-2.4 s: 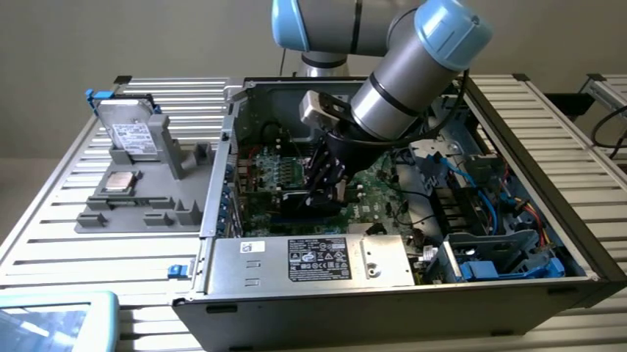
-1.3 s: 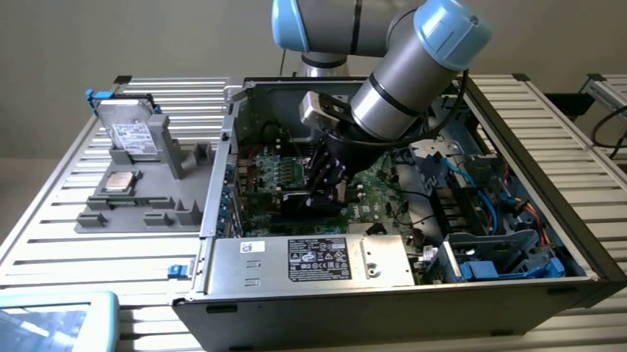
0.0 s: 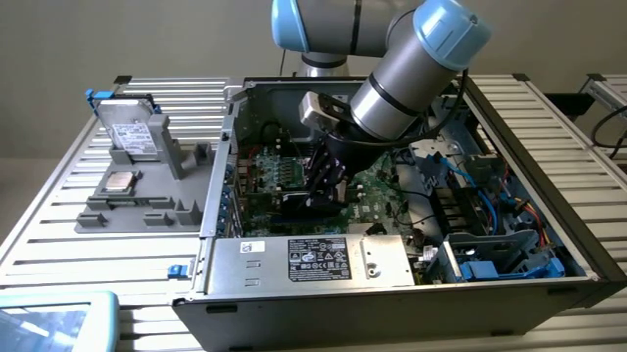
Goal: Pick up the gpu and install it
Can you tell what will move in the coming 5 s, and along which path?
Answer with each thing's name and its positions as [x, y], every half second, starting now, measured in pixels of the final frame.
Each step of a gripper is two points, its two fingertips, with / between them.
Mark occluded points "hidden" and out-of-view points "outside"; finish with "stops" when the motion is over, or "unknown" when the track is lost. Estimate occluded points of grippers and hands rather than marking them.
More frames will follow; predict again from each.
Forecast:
gripper: [301, 201]/[302, 209] [301, 201]/[302, 209] [301, 201]/[301, 210] [300, 202]/[301, 210] [300, 202]/[301, 210] [300, 203]/[301, 211] [300, 203]/[301, 211] [300, 202]/[301, 211] [300, 195]/[302, 211] [301, 189]/[303, 207] [300, 188]/[302, 206]

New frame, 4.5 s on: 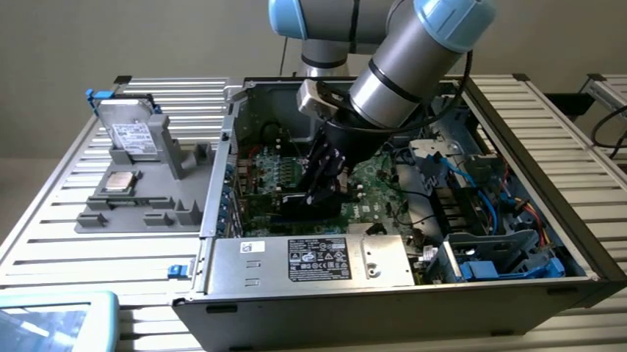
gripper: [301, 189]/[303, 207] [300, 188]/[302, 206] [296, 180]/[297, 198] [291, 173]/[292, 191] [288, 169]/[289, 187] [288, 169]/[289, 187] [288, 169]/[289, 187] [288, 169]/[289, 187] [296, 171]/[298, 190] [305, 179]/[306, 187] [313, 184]/[313, 184]

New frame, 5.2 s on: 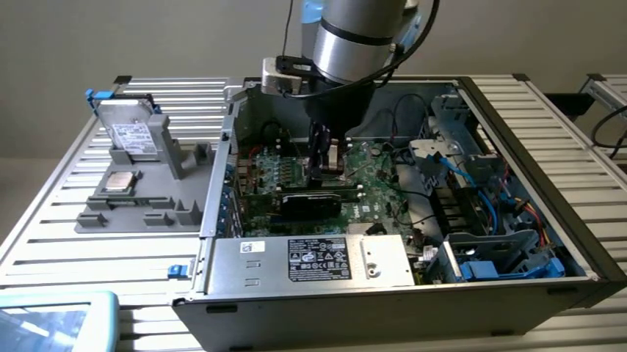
gripper: [312, 184]/[312, 185] [314, 185]/[314, 185] [307, 184]/[307, 185] [294, 184]/[294, 184] [287, 185]/[287, 185] [282, 186]/[282, 187] [282, 188]/[282, 189] stops

